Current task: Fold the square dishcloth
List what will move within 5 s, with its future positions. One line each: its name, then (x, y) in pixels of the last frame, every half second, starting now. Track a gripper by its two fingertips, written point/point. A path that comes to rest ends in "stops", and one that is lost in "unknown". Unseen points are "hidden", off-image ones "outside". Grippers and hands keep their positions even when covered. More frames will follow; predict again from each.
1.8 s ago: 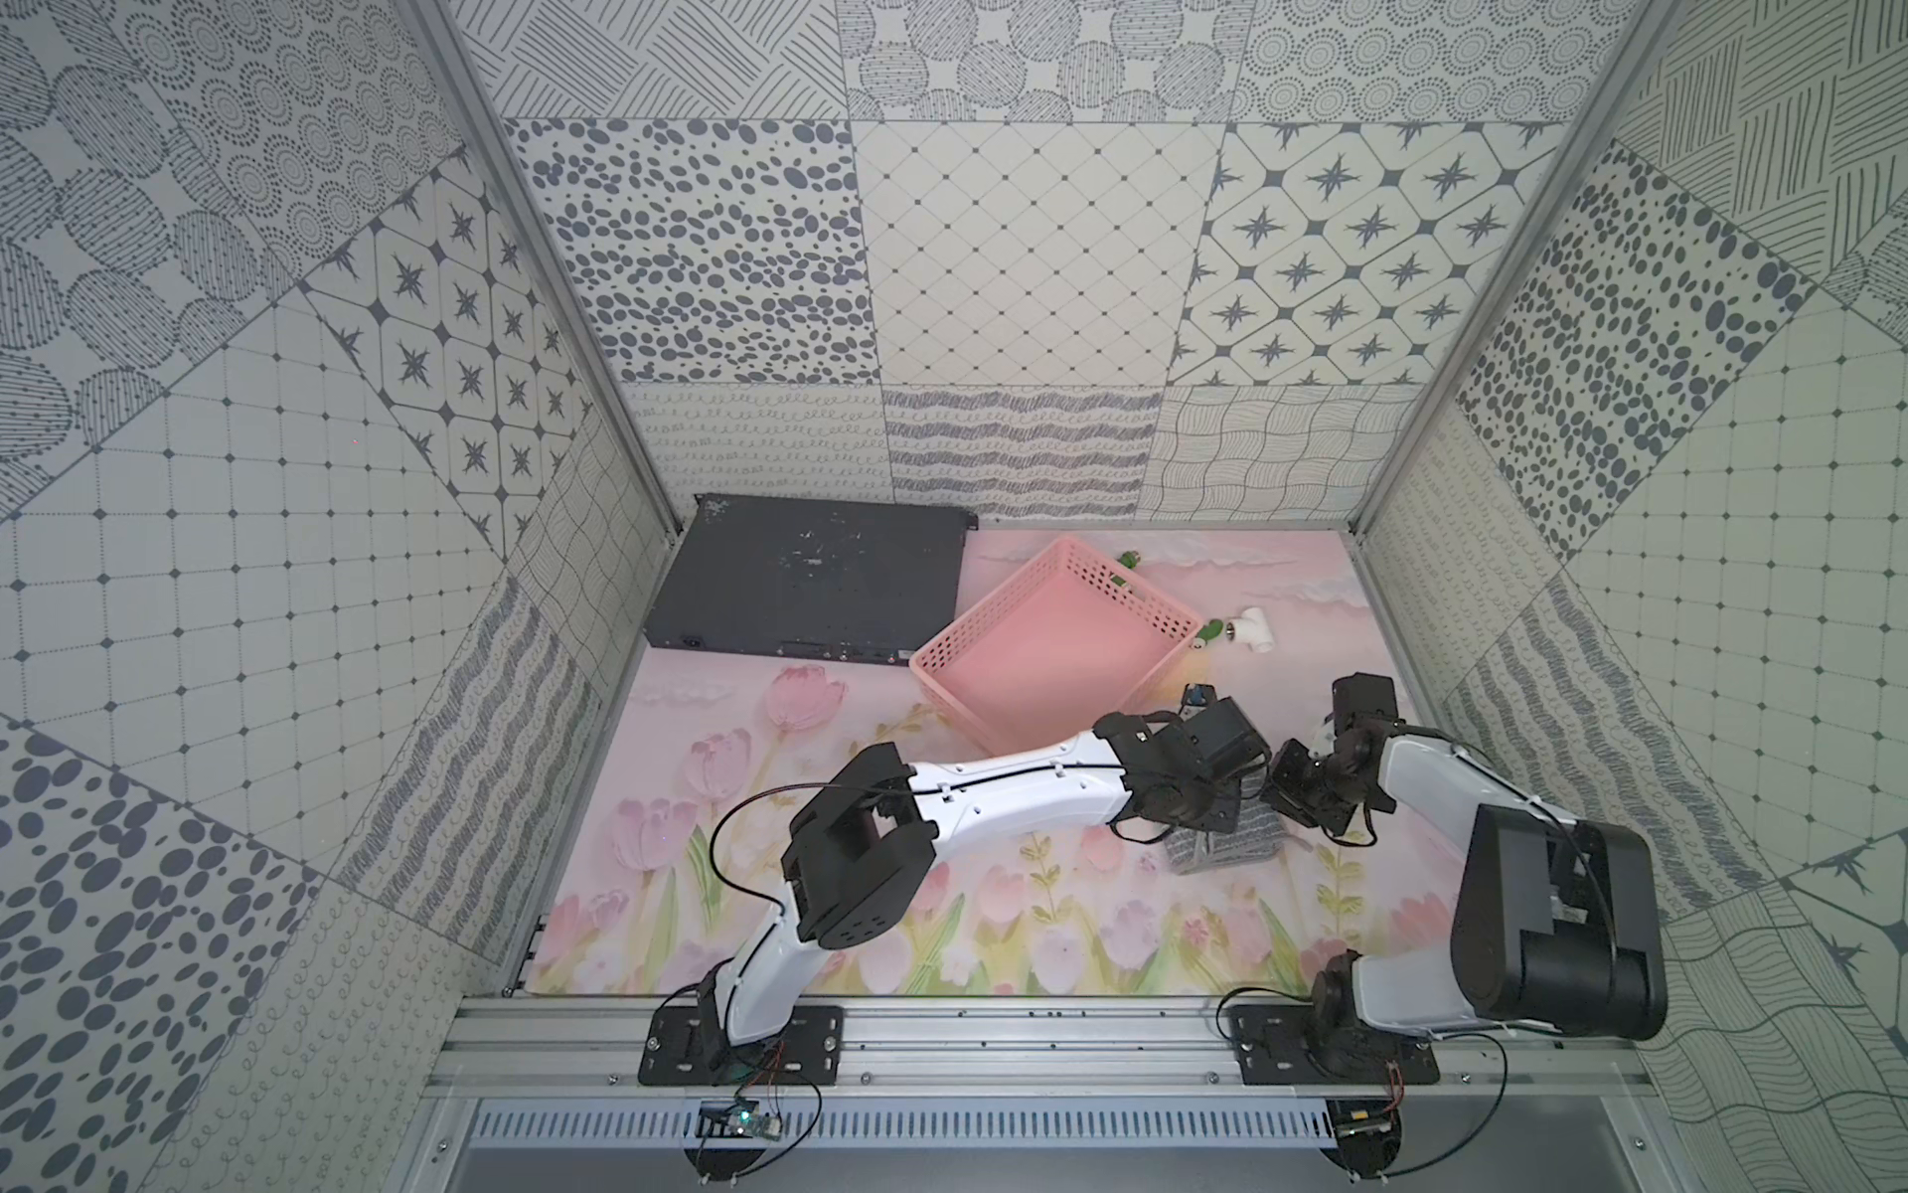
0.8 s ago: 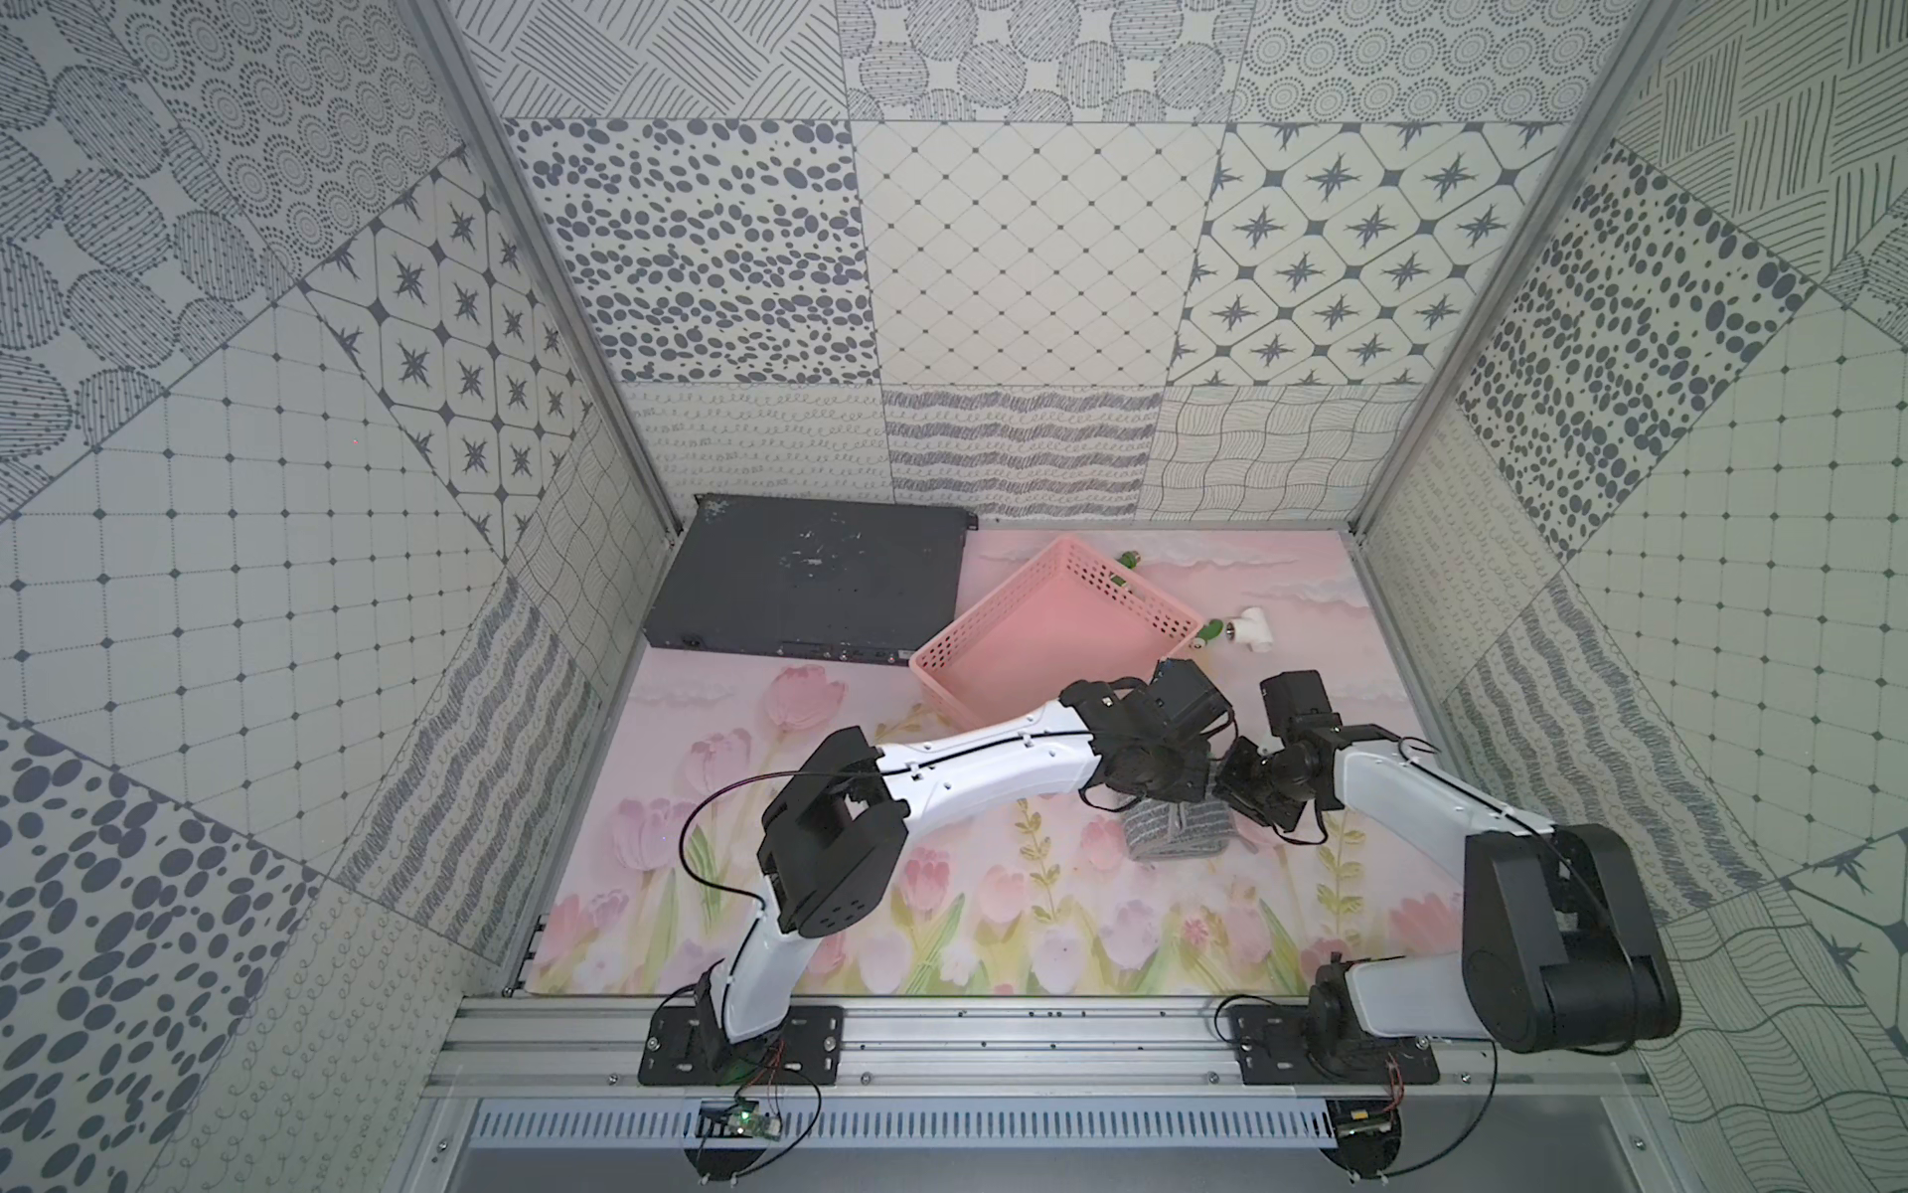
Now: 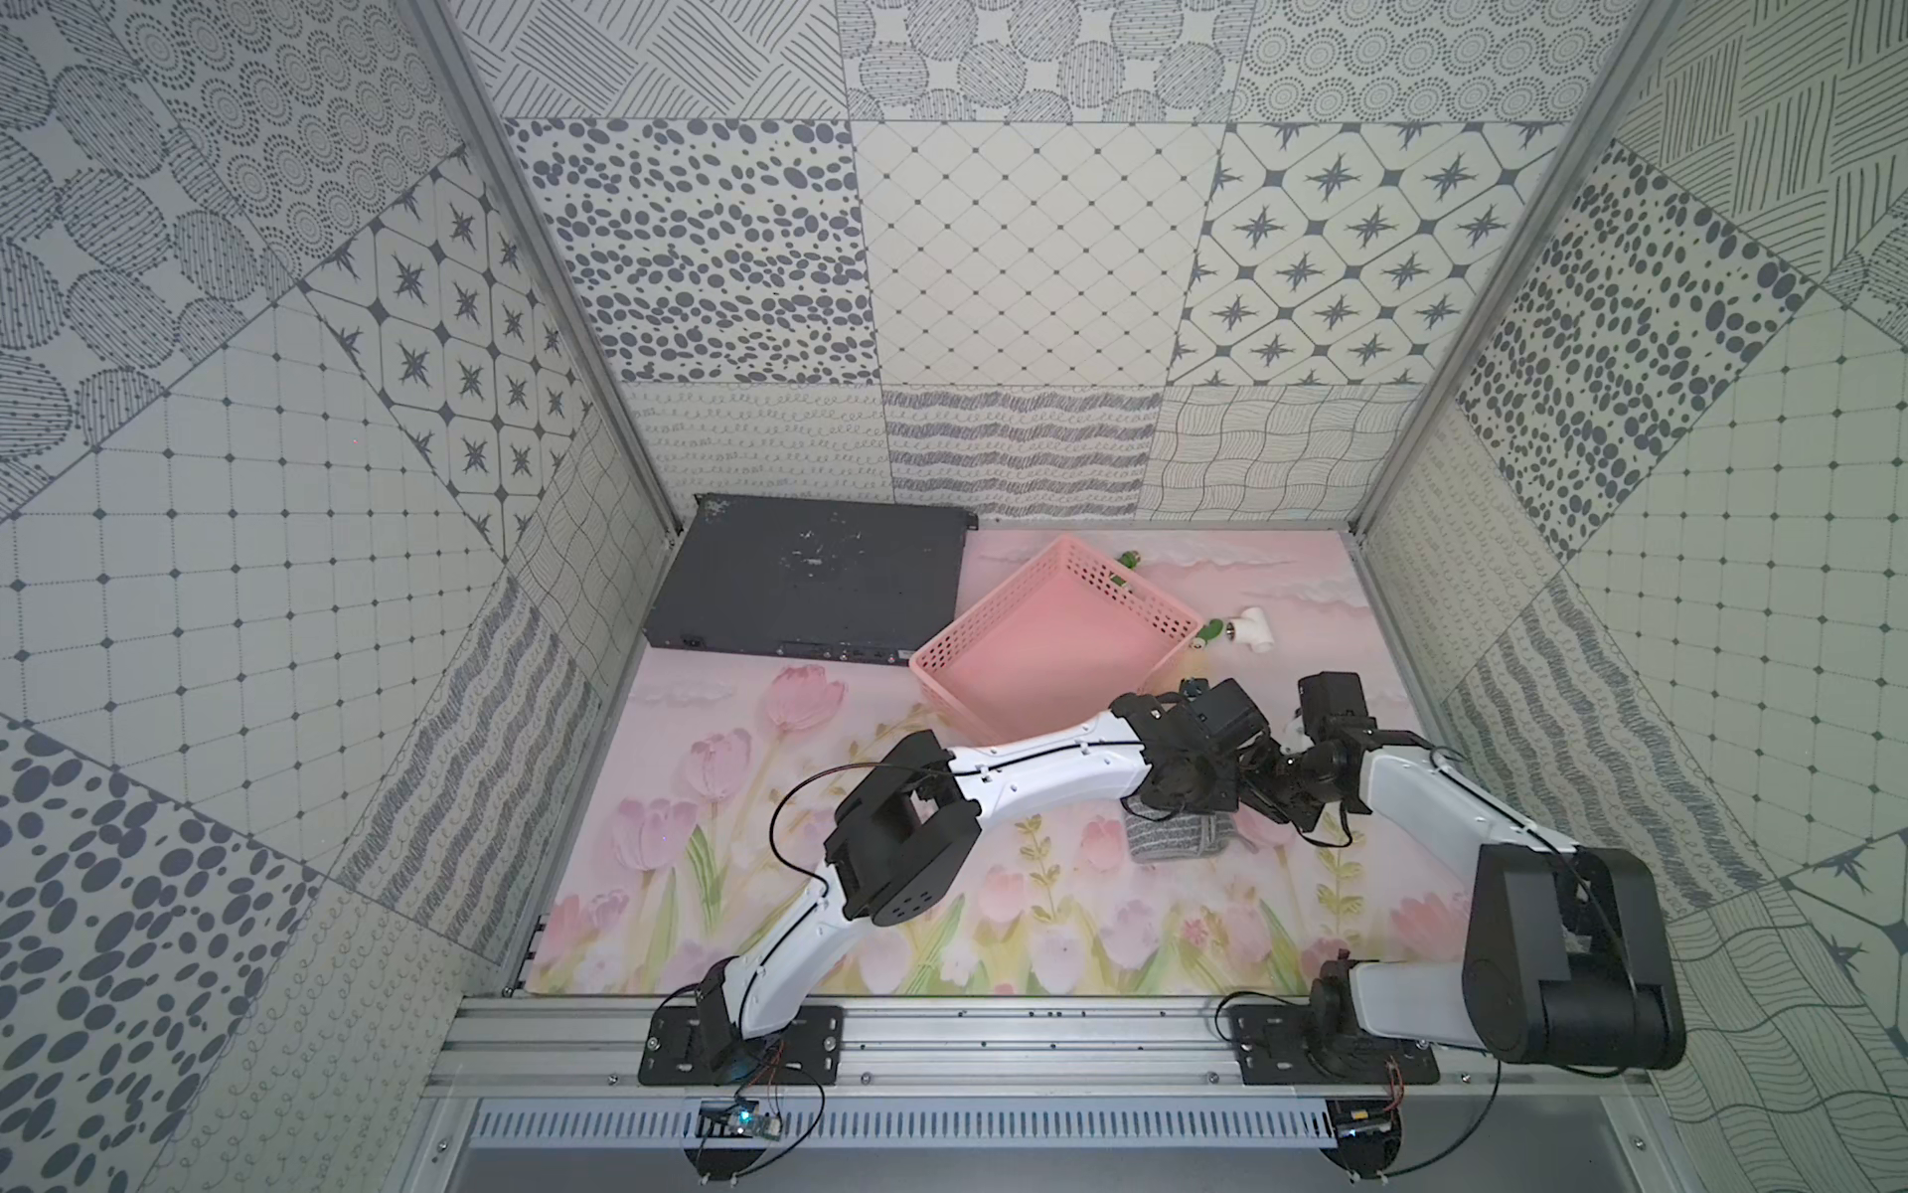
robot's left gripper: (1212, 793)/(1212, 793) (1221, 800)/(1221, 800) (1232, 792)/(1232, 792) (1230, 784)/(1241, 784) (1236, 775)/(1270, 772) (1208, 789)/(1236, 787) (1188, 825)/(1212, 823) (1182, 829)/(1208, 827) (1183, 823)/(1207, 821) (1171, 834)/(1194, 832) (1167, 842)/(1191, 840)
robot's right gripper: (1231, 789)/(1241, 797) (1228, 792)/(1238, 801) (1229, 794)/(1238, 801) (1237, 792)/(1248, 802) (1271, 769)/(1286, 779) (1234, 769)/(1244, 774) (1234, 810)/(1244, 815) (1237, 808)/(1250, 814) (1225, 752)/(1239, 759) (1204, 749)/(1216, 755) (1206, 741)/(1217, 746)

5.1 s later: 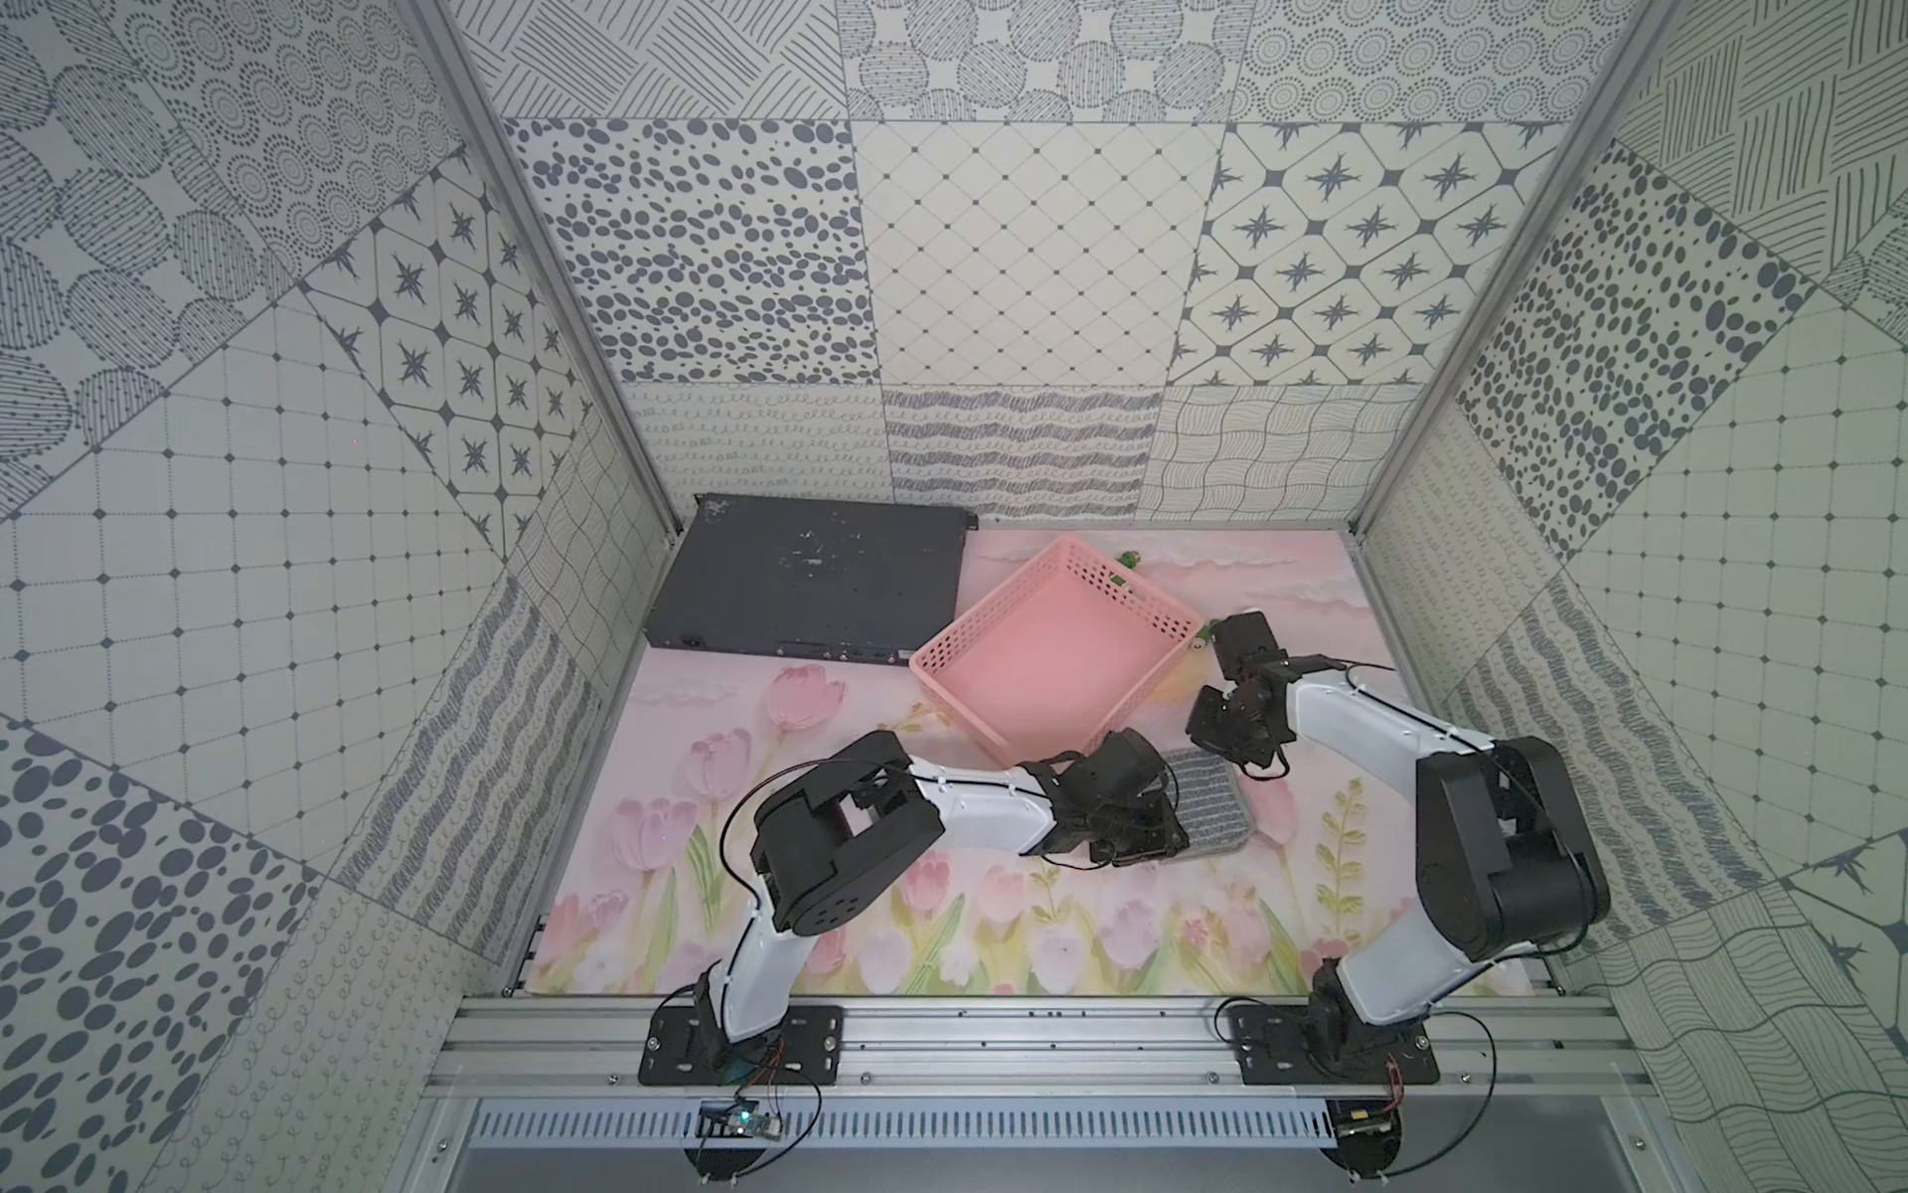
robot's left gripper: (1167, 842)/(1191, 840) (1179, 816)/(1205, 814) (1187, 769)/(1207, 767) (1178, 776)/(1196, 774) (1170, 778)/(1187, 776) (1173, 757)/(1192, 756) (1173, 723)/(1195, 721) (1184, 705)/(1210, 701) (1174, 693)/(1213, 687) (1007, 671)/(1071, 660) (814, 717)/(878, 690)
robot's right gripper: (1206, 741)/(1217, 746) (1203, 731)/(1215, 736) (1219, 735)/(1232, 741) (1230, 809)/(1241, 815) (1242, 833)/(1253, 839) (1238, 823)/(1252, 832) (1224, 809)/(1241, 821) (1248, 748)/(1275, 766) (1261, 712)/(1327, 751) (1325, 675)/(1403, 715) (1316, 685)/(1394, 718)

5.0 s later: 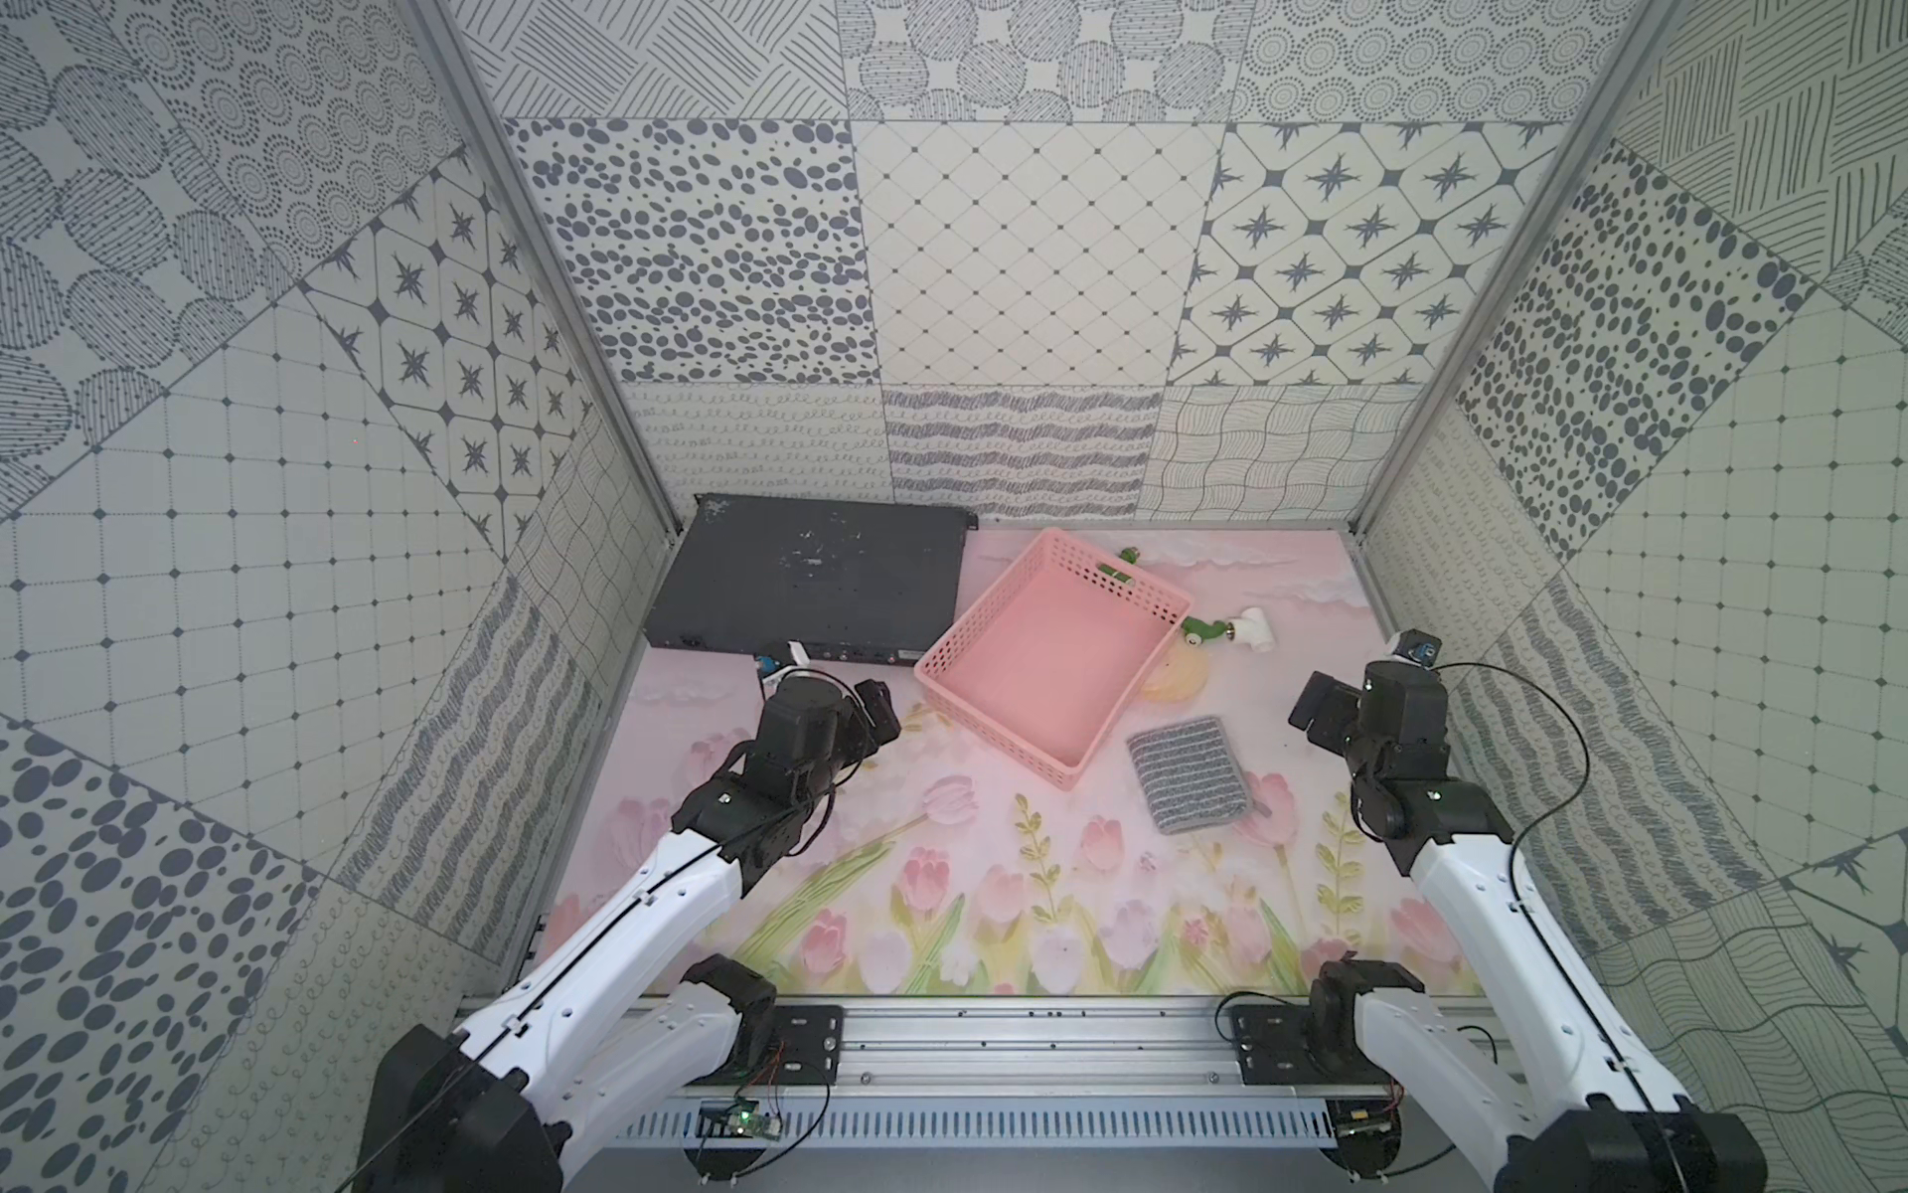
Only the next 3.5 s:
robot's right gripper: (1316, 685)/(1394, 718) (1277, 725)/(1350, 746) (1267, 704)/(1339, 721) (1246, 690)/(1313, 701) (1241, 677)/(1308, 687) (1241, 677)/(1308, 687) (1231, 669)/(1297, 675) (1220, 672)/(1284, 674)

